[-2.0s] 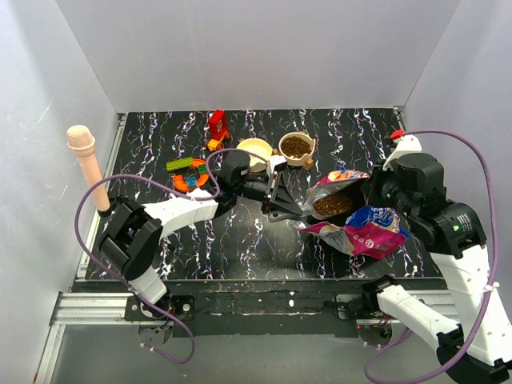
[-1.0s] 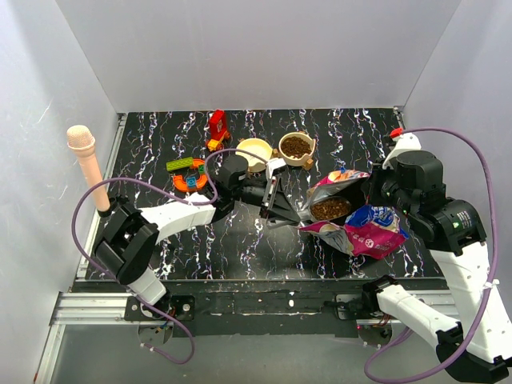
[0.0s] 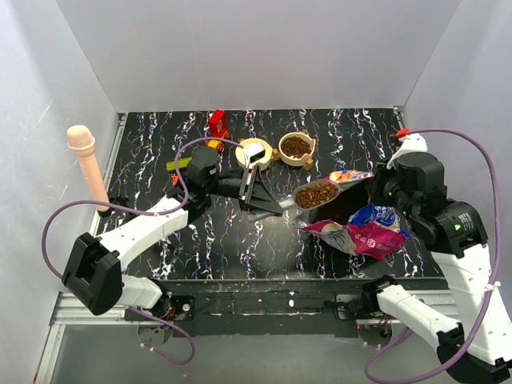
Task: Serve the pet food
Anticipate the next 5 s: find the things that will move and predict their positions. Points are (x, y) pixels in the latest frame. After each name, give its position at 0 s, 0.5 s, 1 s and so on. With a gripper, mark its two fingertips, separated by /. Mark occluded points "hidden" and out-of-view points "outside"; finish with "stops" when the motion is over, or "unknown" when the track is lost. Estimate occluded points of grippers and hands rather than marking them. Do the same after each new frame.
clear plastic scoop: (298, 199) (302, 151) (273, 128) (259, 140) (252, 145) (246, 160) (243, 161) (241, 161) (245, 158) (248, 156) (249, 154)
robot's left gripper: (282, 213)/(283, 211) (288, 166)/(289, 163) (269, 141)/(269, 137) (257, 150)/(258, 146) (251, 155)/(252, 150) (247, 167)/(248, 162) (244, 169)/(246, 164) (244, 166)/(246, 161) (249, 164)/(251, 158) (249, 162)/(250, 156) (253, 155)/(253, 149)
robot's right gripper: (369, 183)/(369, 183) (374, 190)/(374, 190) (374, 194)/(374, 194) (373, 194)/(373, 194) stops

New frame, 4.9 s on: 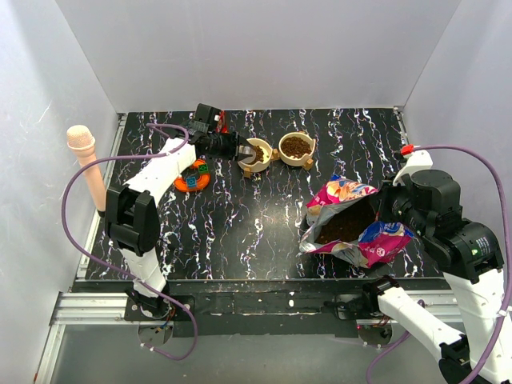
clear plastic scoop: (249, 154) (250, 154) (253, 153) (244, 185) (224, 209) (217, 224) (209, 234) stops
pink and white pet food bag: (355, 222) (355, 222) (355, 222) (355, 222) (355, 222) (355, 222) (354, 224) (349, 225) (337, 224) (330, 223) (317, 221)
robot's left gripper: (252, 155)/(253, 149) (255, 154)/(255, 148) (258, 160)/(260, 154) (249, 195)/(254, 193) (220, 221)/(226, 220) (221, 233)/(226, 231) (208, 251)/(219, 245) (223, 231)/(246, 219) (267, 215)/(292, 218) (286, 206)/(305, 213) (286, 202)/(287, 202)
robot's right gripper: (372, 198)/(372, 198) (372, 198)/(372, 198) (371, 198)/(371, 198) (370, 198)/(370, 198) (368, 197)/(368, 197) (367, 198)/(367, 198) (366, 199)/(366, 199) (354, 200)/(354, 200) (334, 198)/(334, 198) (334, 199)/(334, 199) (329, 196)/(329, 196)

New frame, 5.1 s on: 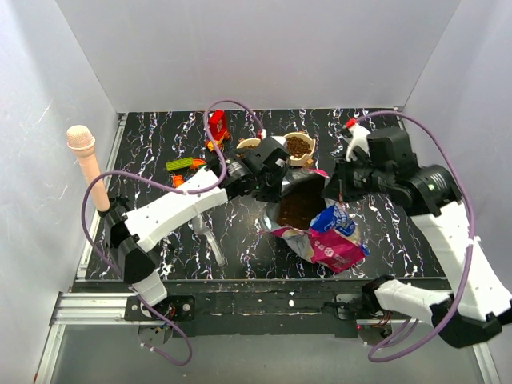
pink and white pet food bag: (314, 221) (293, 212) (279, 208) (277, 210) (275, 210) (278, 208) (280, 207) (282, 207) (283, 207) (286, 208) (288, 208)
robot's left gripper: (278, 197)/(279, 197) (256, 182)/(258, 182) (249, 179)/(250, 179) (245, 178)/(246, 178) (246, 177)/(247, 177) (244, 160)/(259, 159) (232, 149)/(252, 154) (235, 158)/(252, 163) (248, 160)/(259, 166) (252, 163)/(253, 164) (252, 164)/(252, 164)
robot's right gripper: (322, 192)/(322, 192) (295, 191)/(311, 187) (316, 213)/(316, 213) (288, 205)/(307, 191) (291, 212)/(308, 196) (297, 209)/(297, 209) (304, 212)/(304, 212) (310, 211)/(310, 211) (310, 213)/(310, 213) (315, 211)/(315, 211) (320, 199)/(341, 186)

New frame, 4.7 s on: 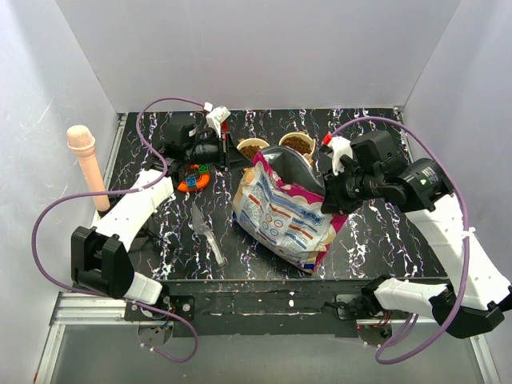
robot's left gripper: (252, 163)/(252, 163) (252, 164)/(252, 164) (250, 168)/(252, 168) (254, 164)/(260, 169) (264, 167)/(265, 169) (251, 161)/(252, 161) (247, 162)/(248, 162) (242, 161)/(242, 161) (240, 162)/(241, 161) (238, 163)/(239, 162) (236, 163)/(237, 163)
robot's right gripper: (322, 209)/(324, 208) (318, 204)/(340, 190) (318, 213)/(329, 204) (318, 213)/(323, 208) (321, 209)/(321, 209) (334, 212)/(337, 211) (301, 196)/(321, 182) (299, 191)/(306, 185) (291, 192)/(302, 180) (274, 177)/(274, 177) (263, 170)/(267, 164)

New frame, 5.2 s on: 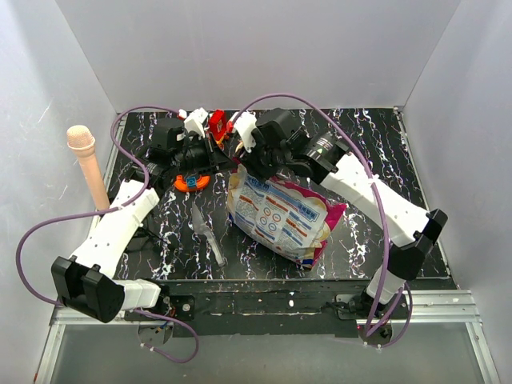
robot's left gripper: (235, 164)/(236, 164) (235, 165)/(235, 164) (235, 165)/(236, 165) (239, 161)/(256, 161) (241, 165)/(257, 150) (259, 177)/(265, 165) (260, 177)/(261, 175) (260, 177)/(260, 175) (260, 177)/(260, 175) (276, 183)/(277, 181) (274, 181)/(274, 179)
robot's right gripper: (249, 172)/(256, 161) (250, 164)/(250, 164) (262, 174)/(262, 174) (266, 181)/(270, 175) (274, 179)/(274, 179) (273, 179)/(273, 179) (277, 183)/(280, 179) (292, 190)/(294, 187) (302, 196)/(302, 196) (300, 197)/(301, 197) (285, 186)/(285, 186)

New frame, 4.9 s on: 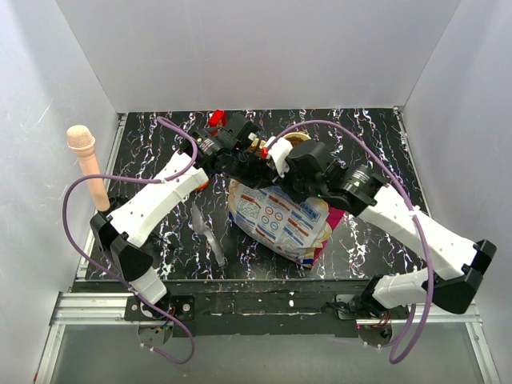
robot's left gripper: (275, 182)/(275, 181) (280, 185)/(281, 184) (276, 184)/(277, 183) (276, 184)/(276, 183) (249, 174)/(255, 162) (257, 168)/(258, 167) (257, 170)/(257, 169) (257, 171)/(257, 170) (257, 173)/(258, 170) (263, 174)/(263, 173) (258, 174)/(262, 162)
robot's right gripper: (284, 187)/(287, 183) (294, 196)/(295, 196) (311, 202)/(313, 200) (318, 207)/(318, 207) (321, 209)/(321, 209) (318, 208)/(320, 206) (274, 187)/(287, 171) (263, 171)/(263, 171) (271, 177)/(271, 177) (271, 182)/(273, 178) (283, 185)/(285, 182)

